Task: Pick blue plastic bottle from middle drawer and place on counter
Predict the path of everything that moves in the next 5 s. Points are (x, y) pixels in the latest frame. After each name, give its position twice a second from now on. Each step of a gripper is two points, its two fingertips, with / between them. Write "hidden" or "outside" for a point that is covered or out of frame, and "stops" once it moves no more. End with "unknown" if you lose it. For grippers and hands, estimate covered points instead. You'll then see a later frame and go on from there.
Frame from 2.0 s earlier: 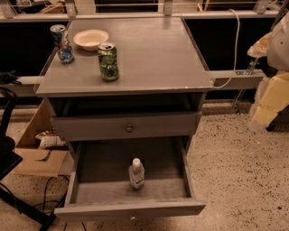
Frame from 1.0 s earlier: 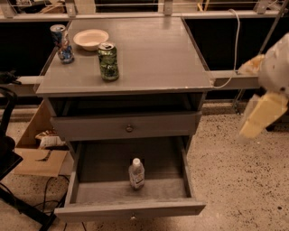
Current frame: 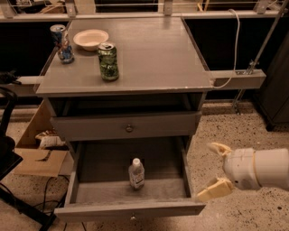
robot gripper with yellow fingers: (195, 199)/(208, 145) (183, 198)/(196, 146) (171, 196)/(184, 148) (158, 194)/(171, 149) (143, 190)/(156, 148) (136, 185)/(150, 146) (133, 182)/(146, 145) (136, 188)/(147, 152) (132, 187)/(141, 156) (127, 183)/(134, 160) (125, 179)/(130, 162)

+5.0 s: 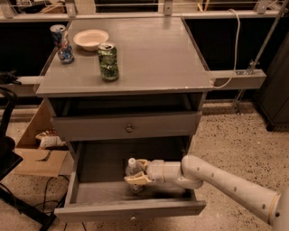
clear plastic bottle: (135, 176) (134, 167) (137, 144) (146, 113) (152, 100) (154, 83) (159, 37) (162, 16) (165, 18) (169, 30) (170, 35)
robot gripper with yellow fingers: (125, 179)/(130, 162) (124, 171)/(129, 153) (125, 146)/(133, 129) (132, 112)/(142, 96) (138, 97)/(149, 83) (139, 80)/(151, 67) (143, 32)/(157, 21) (147, 9)/(160, 5) (152, 11)/(165, 8) (157, 25)/(170, 20) (159, 30)/(171, 23)

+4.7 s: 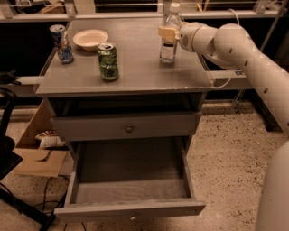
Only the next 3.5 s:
robot gripper with yellow fingers: (159, 30)/(172, 23) (158, 30)/(171, 23) (158, 31)/(171, 23) (156, 31)/(172, 23) (149, 37)/(177, 15) (155, 34)/(186, 12) (182, 24)/(215, 6) (206, 15)/(242, 0)

